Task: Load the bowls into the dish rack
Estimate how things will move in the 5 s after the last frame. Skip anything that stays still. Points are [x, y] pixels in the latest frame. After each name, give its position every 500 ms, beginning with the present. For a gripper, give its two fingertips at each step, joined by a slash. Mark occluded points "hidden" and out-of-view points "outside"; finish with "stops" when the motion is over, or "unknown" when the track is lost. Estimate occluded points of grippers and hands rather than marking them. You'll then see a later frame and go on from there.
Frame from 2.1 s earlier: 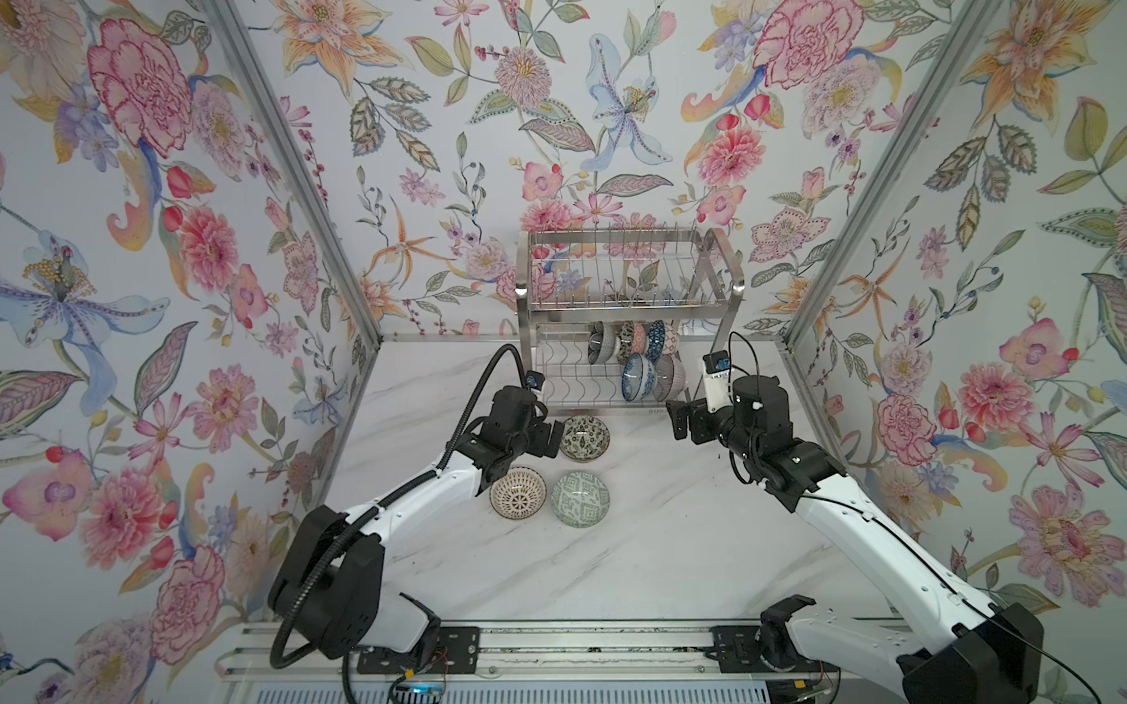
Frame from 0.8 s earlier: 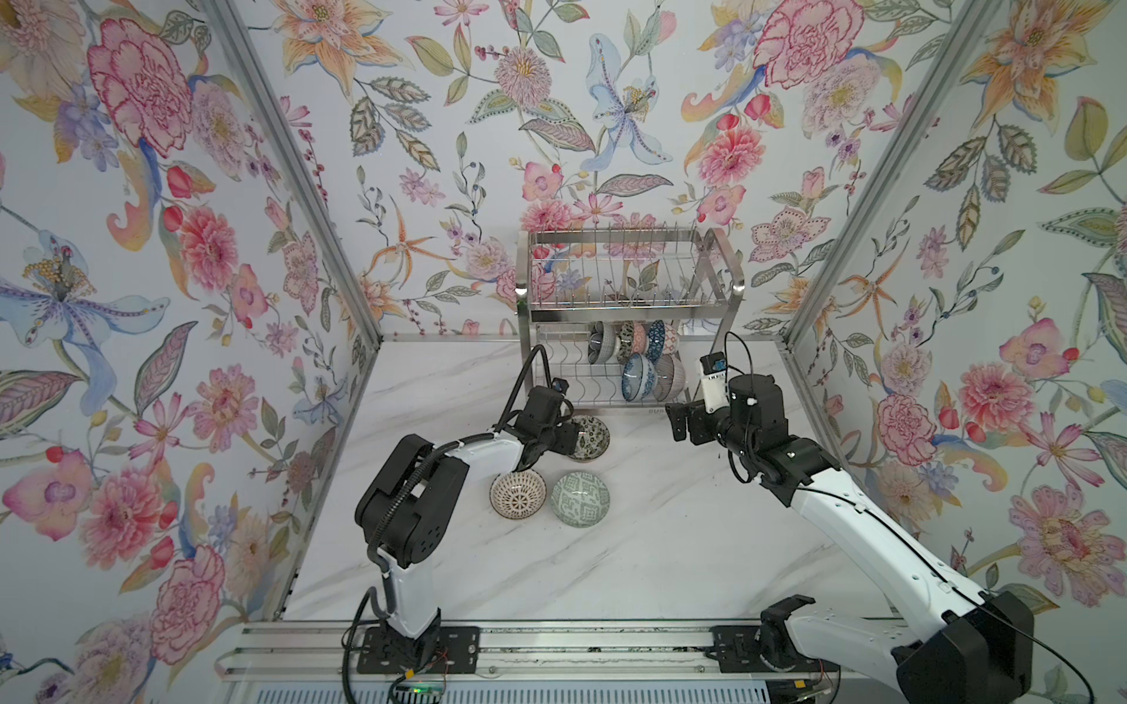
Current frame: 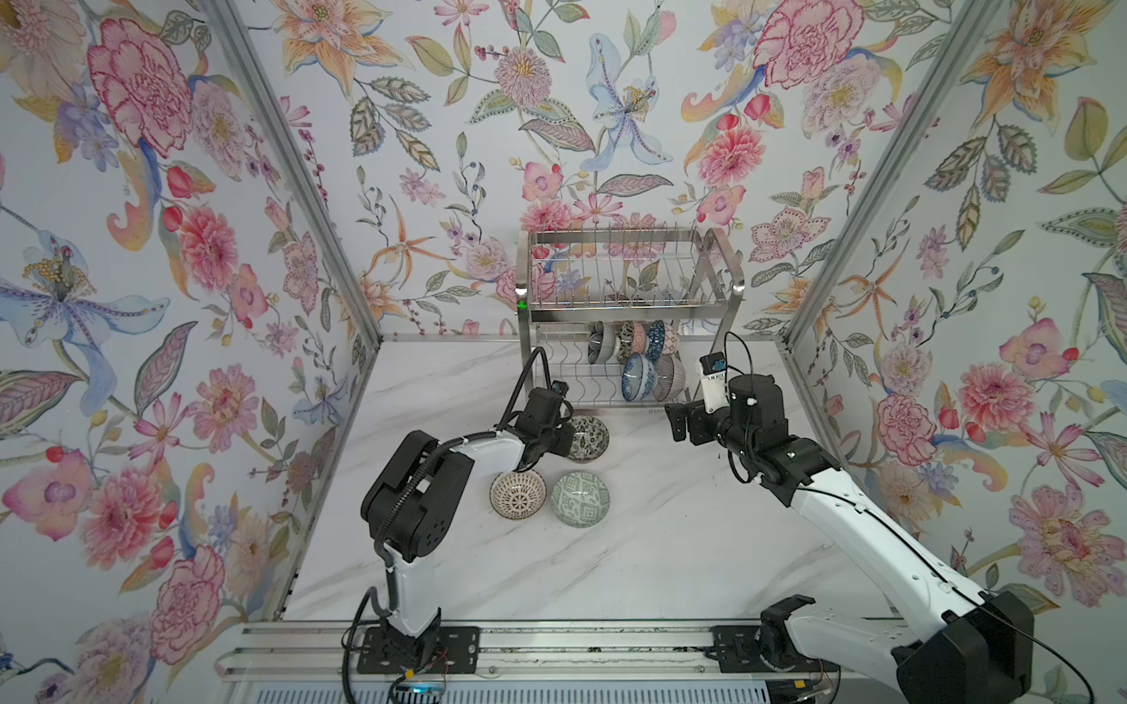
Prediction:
black leaf-patterned bowl with pink outside: [583, 436] [585, 435] [590, 421] [599, 415] [602, 419] [603, 418] [604, 407] [602, 394] [599, 380] stops
robot's left gripper: [560, 430]/[567, 432] [564, 426]/[567, 427] [568, 410]/[571, 410] [578, 403]/[581, 404] [583, 406]/[586, 407] [572, 405]/[591, 411] [473, 367]/[523, 382] [442, 400]/[491, 413] stops
robot's right gripper: [667, 407]/[713, 395] [667, 407]/[713, 395] [657, 410]/[701, 397] [609, 417]/[649, 407] [606, 419]/[625, 417] [616, 416]/[620, 416] [624, 396]/[628, 395] [622, 382]/[626, 380] [616, 367]/[620, 365] [619, 359]/[622, 357] [621, 357]/[623, 354]

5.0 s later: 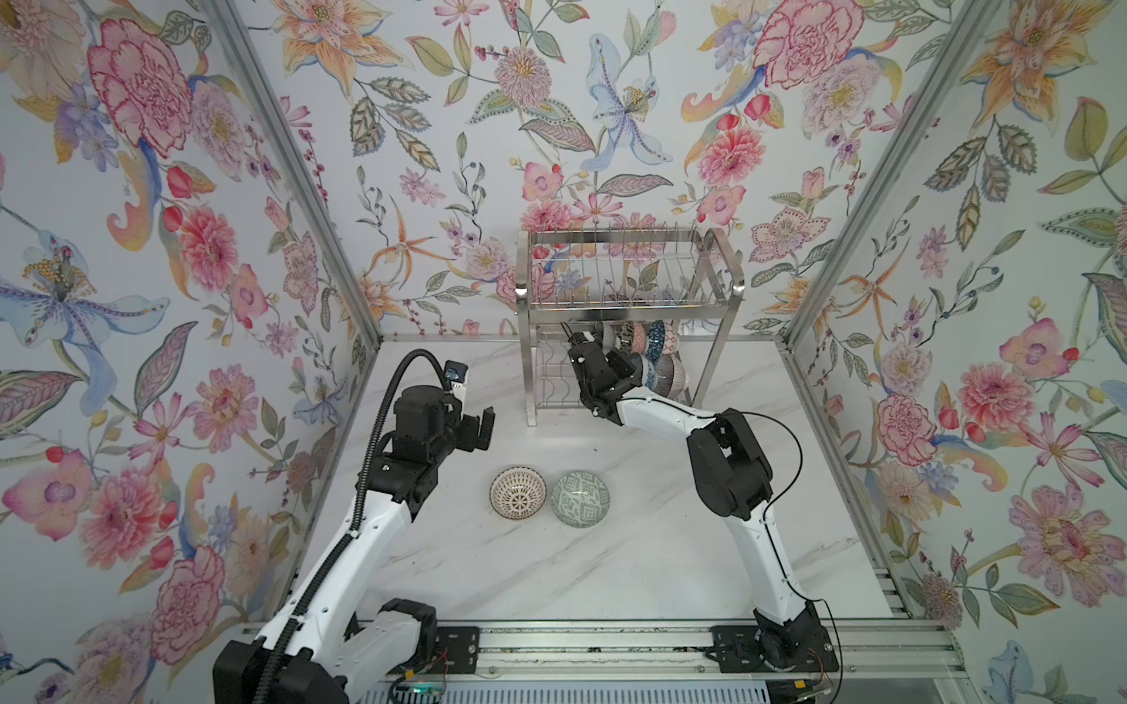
robot's left gripper: [443, 398]/[491, 411] [442, 398]/[490, 410] [441, 398]/[489, 410] [442, 399]/[490, 410] [445, 401]/[492, 413] [457, 427]/[503, 434] [466, 478]/[510, 481] [468, 489]/[511, 489] [475, 495]/[511, 495] [489, 496]/[509, 495] [497, 488]/[501, 488]
robot's right gripper: [621, 357]/[624, 354] [617, 356]/[621, 353] [612, 363]/[621, 356] [600, 370]/[626, 350] [599, 384]/[634, 360] [620, 397]/[662, 376] [653, 391]/[699, 376] [682, 395]/[733, 381] [677, 404]/[725, 392] stops

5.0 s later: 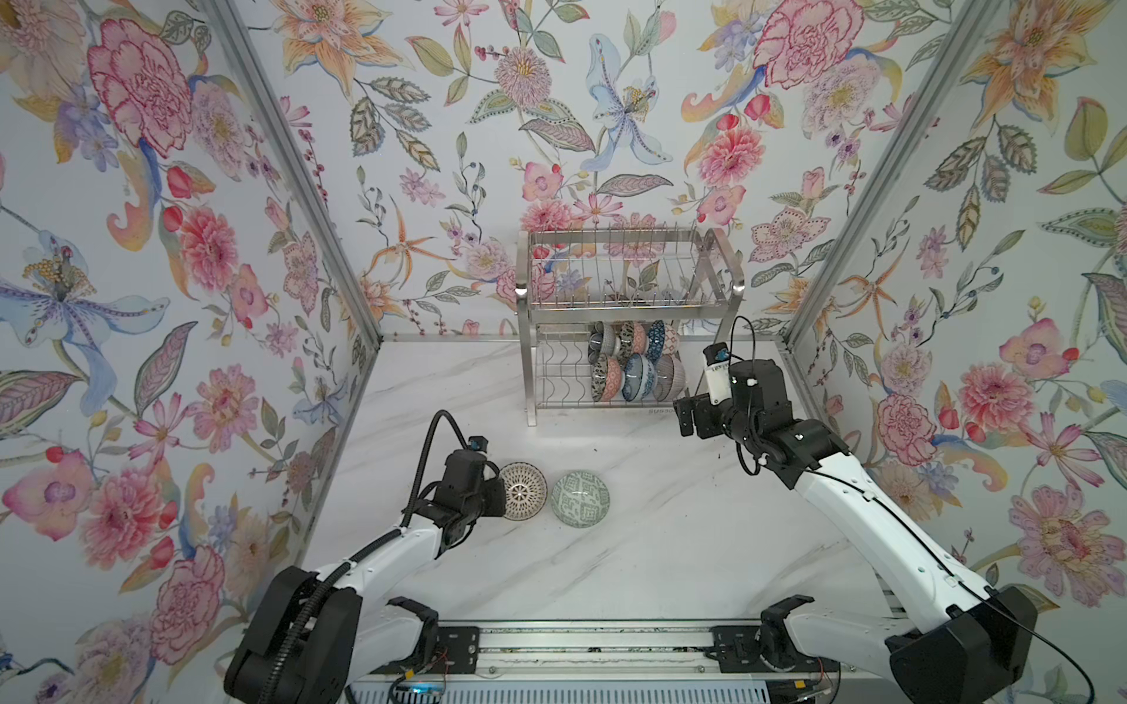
brown and white lattice bowl: [519, 489] [519, 458] [563, 431] [581, 428] [585, 428] [583, 432] [577, 419] [574, 403] [572, 392] [567, 380] [570, 357]
robot's left gripper: [497, 488]/[500, 488] [499, 453]/[502, 453] [542, 422]/[546, 423] [560, 417]/[564, 418] [561, 417]/[565, 418] [510, 390]/[557, 407] [443, 399]/[492, 412] stops
robot's right gripper: [676, 404]/[723, 393] [656, 401]/[701, 391] [597, 416]/[637, 402] [576, 434]/[609, 425] [599, 424]/[602, 424] [599, 430]/[602, 430] [596, 410]/[599, 409] [595, 392]/[598, 391] [592, 381]/[595, 379] [584, 366]/[586, 364] [587, 344]/[589, 342]

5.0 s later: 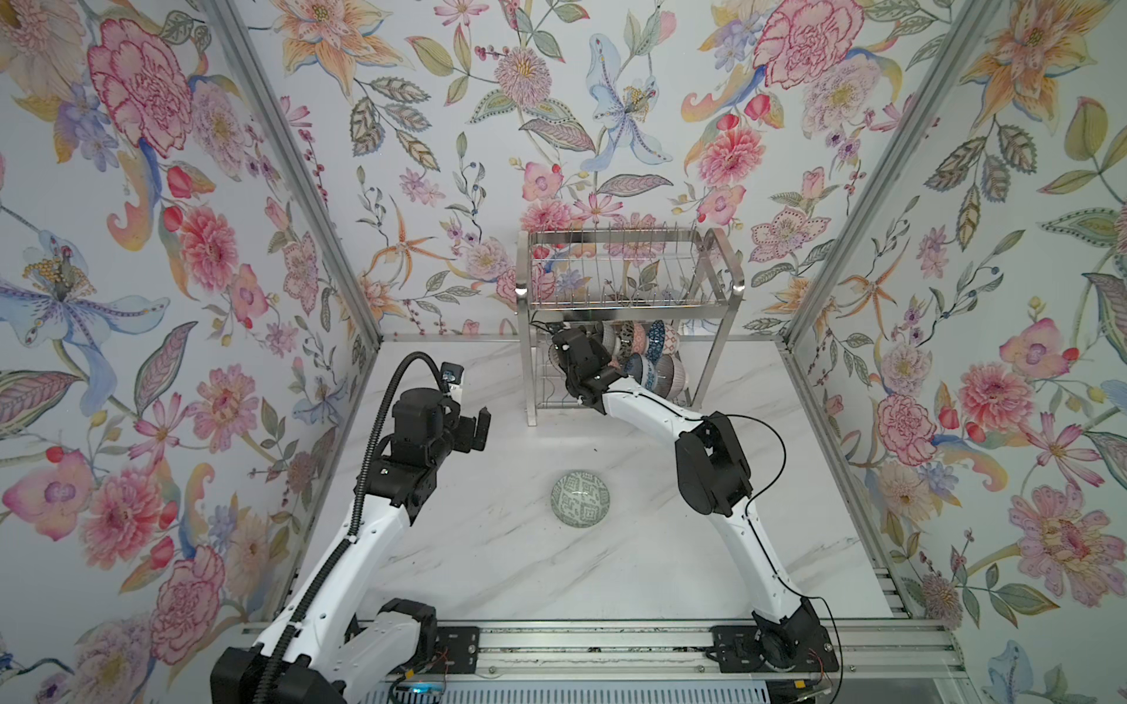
robot's right gripper: [587, 344]/[589, 342] [588, 333]/[591, 332] [586, 326]/[588, 325] [592, 323]/[595, 322] [587, 326]/[590, 324] [585, 328]/[592, 324] [573, 331]/[580, 326] [565, 335]/[578, 326] [561, 341]/[591, 319] [569, 361]/[602, 335] [591, 383]/[629, 353]

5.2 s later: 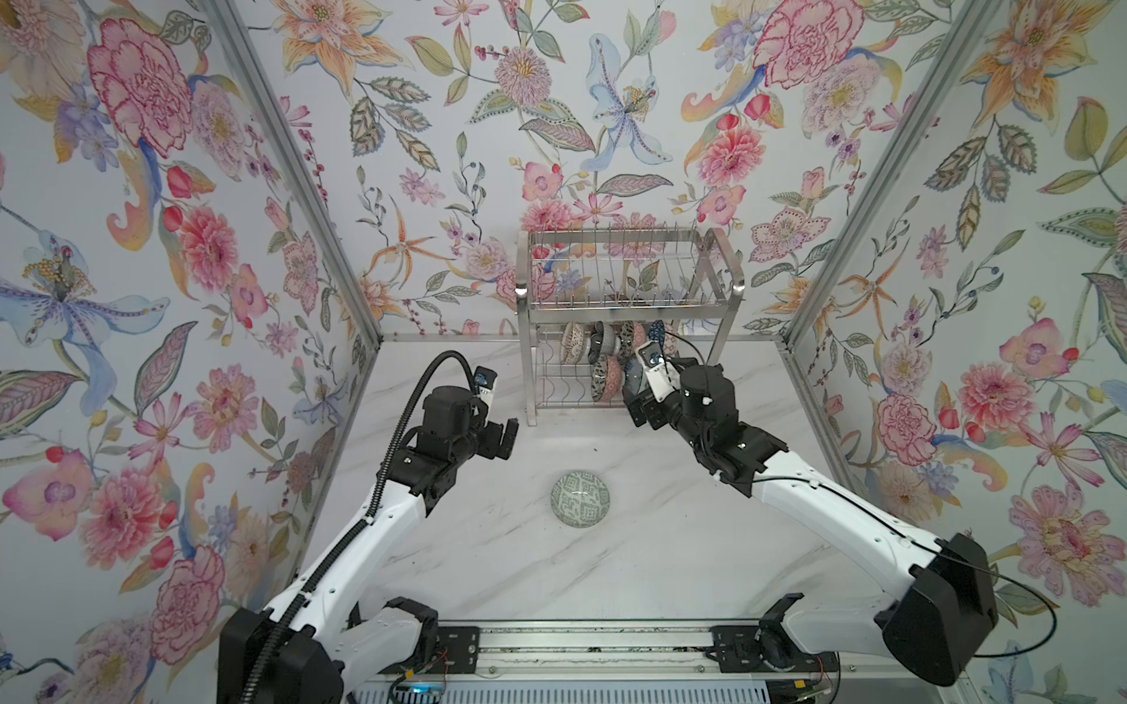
green patterned bowl: [579, 498] [579, 498] [579, 498] [579, 498] [576, 498] [573, 499] [571, 484] [574, 432] [578, 416] [583, 414] [586, 422]
robot's left gripper: [471, 406]/[516, 422] [504, 440]/[546, 456] [524, 475]/[563, 487] [535, 487]/[563, 496] [544, 495]/[560, 501] [553, 489]/[555, 490] [548, 476]/[550, 477] [548, 421]/[550, 421] [550, 406]/[552, 406] [556, 414]/[558, 414] [548, 415]/[562, 417]
robot's right gripper: [625, 388]/[669, 361] [675, 393]/[725, 377] [688, 389]/[738, 381] [685, 390]/[734, 382] [684, 392]/[733, 384] [683, 392]/[731, 384] [672, 395]/[718, 387] [624, 414]/[667, 403] [584, 431]/[622, 424] [599, 416]/[600, 416] [598, 419]/[601, 419]

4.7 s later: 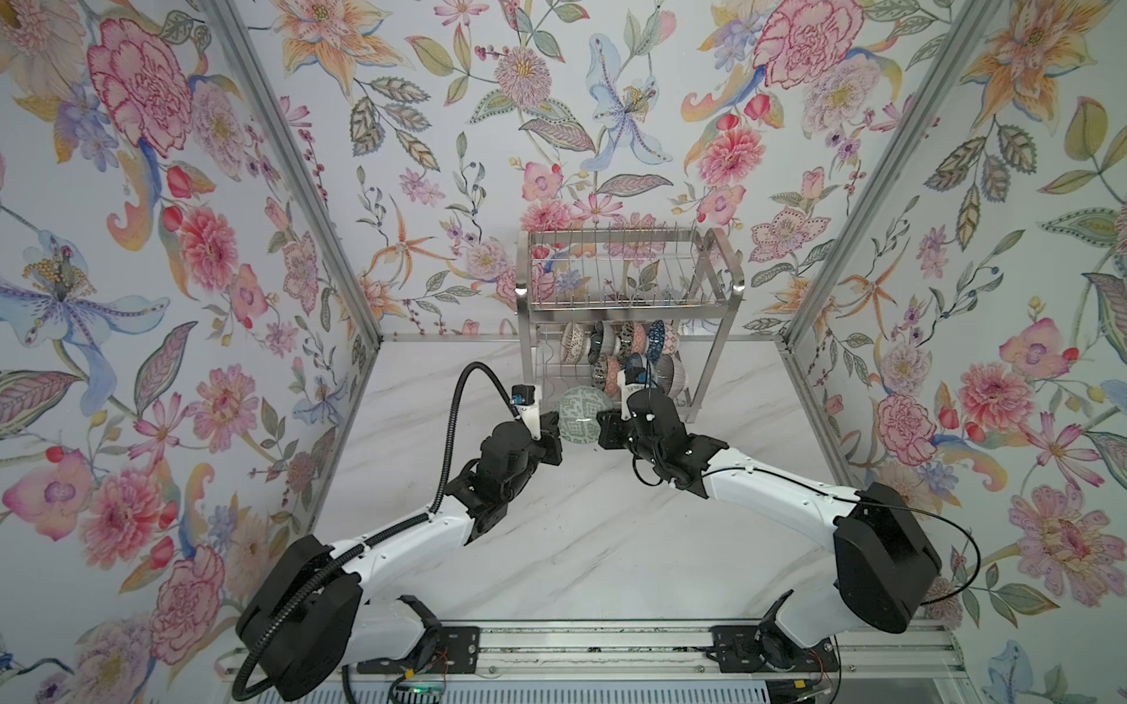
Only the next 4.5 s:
green patterned bowl: [585, 415] [586, 426] [591, 426] [593, 408] [587, 393] [578, 383] [574, 380] hidden hidden hidden
robot's left gripper: [555, 414]/[557, 414] [533, 414]/[575, 421] [473, 396]/[523, 408] [435, 407]/[485, 419] stops
robot's right gripper: [598, 416]/[601, 416] [599, 426]/[602, 426] [610, 424]/[613, 424] [615, 400]/[618, 399] [609, 382]/[611, 381] [599, 370]/[602, 368] [591, 361]/[592, 359] [588, 353]/[590, 351] stops

